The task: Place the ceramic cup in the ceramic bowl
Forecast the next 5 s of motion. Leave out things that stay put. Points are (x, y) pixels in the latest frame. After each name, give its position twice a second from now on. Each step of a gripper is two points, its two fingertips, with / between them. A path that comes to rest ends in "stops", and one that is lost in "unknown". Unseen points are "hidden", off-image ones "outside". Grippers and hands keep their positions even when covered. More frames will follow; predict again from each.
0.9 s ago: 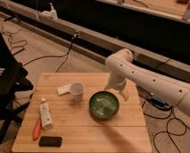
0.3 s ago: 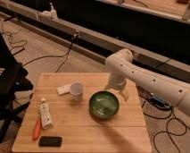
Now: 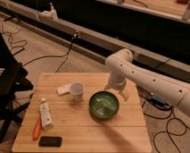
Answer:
pale cup: (77, 91) (77, 91) (77, 91) (77, 91) (77, 91) (77, 91) (77, 91) (77, 91) (77, 91) (85, 89) (94, 87)
robot's right gripper: (126, 102)/(107, 92) (126, 102)/(107, 92) (126, 102)/(107, 92) (122, 100)/(104, 89) (110, 96)/(93, 84) (100, 95)/(82, 84) (93, 100)/(74, 92) (93, 98)/(76, 90) (91, 97)/(80, 92) (89, 93)/(88, 92) (100, 87)/(99, 86)

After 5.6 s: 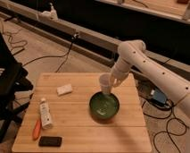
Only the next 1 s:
pale cup: (106, 84) (109, 95) (107, 96)
robot's right gripper: (115, 88)/(114, 87) (120, 100)/(112, 95) (122, 103)/(106, 93)

